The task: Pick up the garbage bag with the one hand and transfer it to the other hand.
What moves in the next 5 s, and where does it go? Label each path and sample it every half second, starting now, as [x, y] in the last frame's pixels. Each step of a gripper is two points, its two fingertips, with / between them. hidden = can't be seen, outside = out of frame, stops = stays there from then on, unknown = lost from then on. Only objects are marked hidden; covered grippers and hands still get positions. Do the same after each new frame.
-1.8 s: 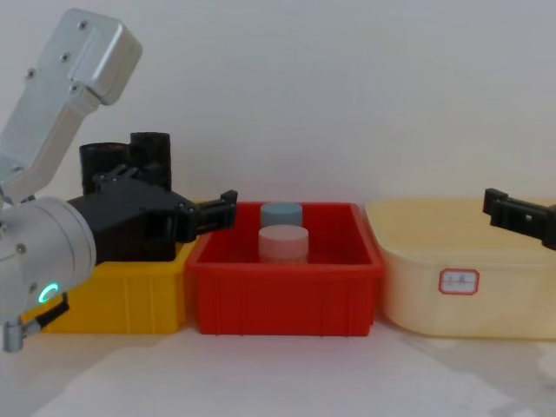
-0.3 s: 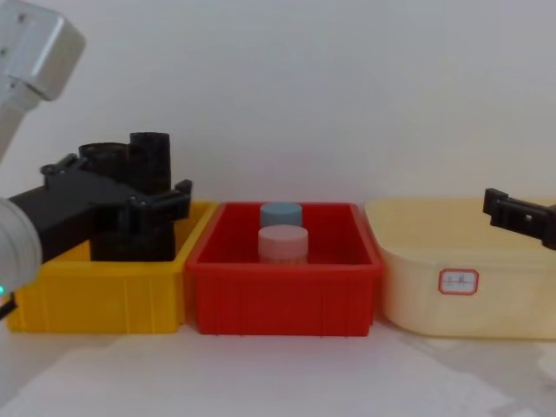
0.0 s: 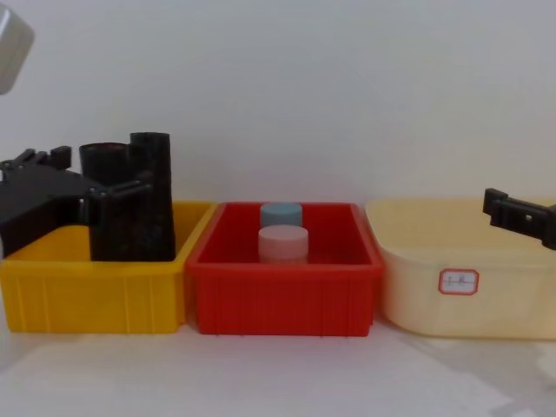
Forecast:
black garbage bag roll: [111, 221] [111, 221] [111, 221] [111, 221] [119, 208] [148, 158] [210, 94] [281, 66] [349, 58] [383, 54] [392, 52]
robot's left gripper: [73, 151]/[150, 177] [52, 158]/[126, 178] [62, 162]/[132, 176] [86, 160]/[146, 170] [106, 152]/[141, 156] [129, 94]/[164, 99] [197, 10]/[233, 18] outside outside outside outside
robot's right gripper: [482, 197]/outside [482, 197]/outside [482, 197]/outside [482, 197]/outside [482, 197]/outside [482, 197]/outside [481, 197]/outside [464, 186]/[542, 171] [463, 182]/[541, 167] [458, 175]/[535, 159] [411, 155]/[484, 135]

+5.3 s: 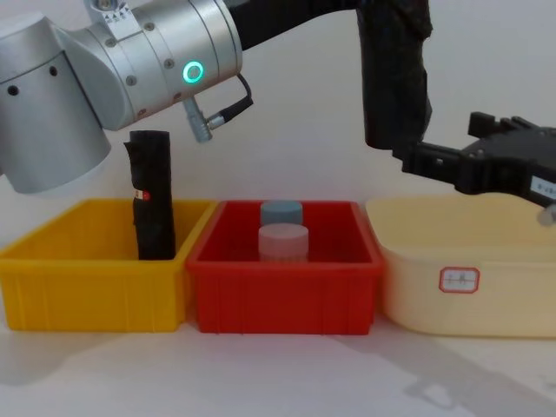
black garbage bag roll: [394, 52] [395, 52] [395, 52] [395, 52] [395, 52] [400, 56] [421, 53] [507, 56] [554, 103] [554, 136] [554, 162]
robot's right gripper: [391, 138]/[463, 118] [371, 122]/[441, 102] [349, 107]/[419, 88] [344, 105]/[413, 84] [351, 113]/[393, 98] [362, 118]/[395, 106] [379, 113]/[412, 103] [432, 120]/[465, 112] [494, 168]/[527, 162] [539, 199]/outside [551, 146]/outside

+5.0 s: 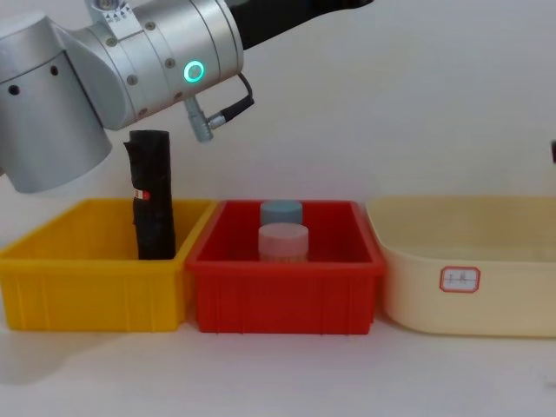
black garbage bag roll: [554, 162] [490, 248] [486, 267] stops
robot's right gripper: [551, 146]/outside [516, 96]/outside [437, 130]/[503, 110] [358, 187]/[418, 166] [314, 208]/[372, 187] [285, 215]/[340, 193] [257, 225]/[311, 203] [255, 241]/[308, 217] [266, 243]/[317, 219] [266, 247]/[317, 225] [252, 251]/[300, 231]

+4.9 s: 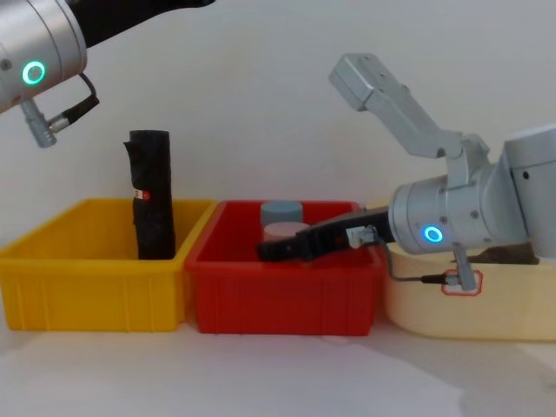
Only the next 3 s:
toothpick jar with pink lid: [287, 266] [285, 260] [318, 200] [408, 166] [514, 190] hidden hidden
robot's right gripper: [253, 252]/[304, 230] [256, 238]/[290, 224] [281, 178]/[317, 167] [383, 133]/[420, 125] [496, 160]/[536, 153] outside [552, 179]/outside

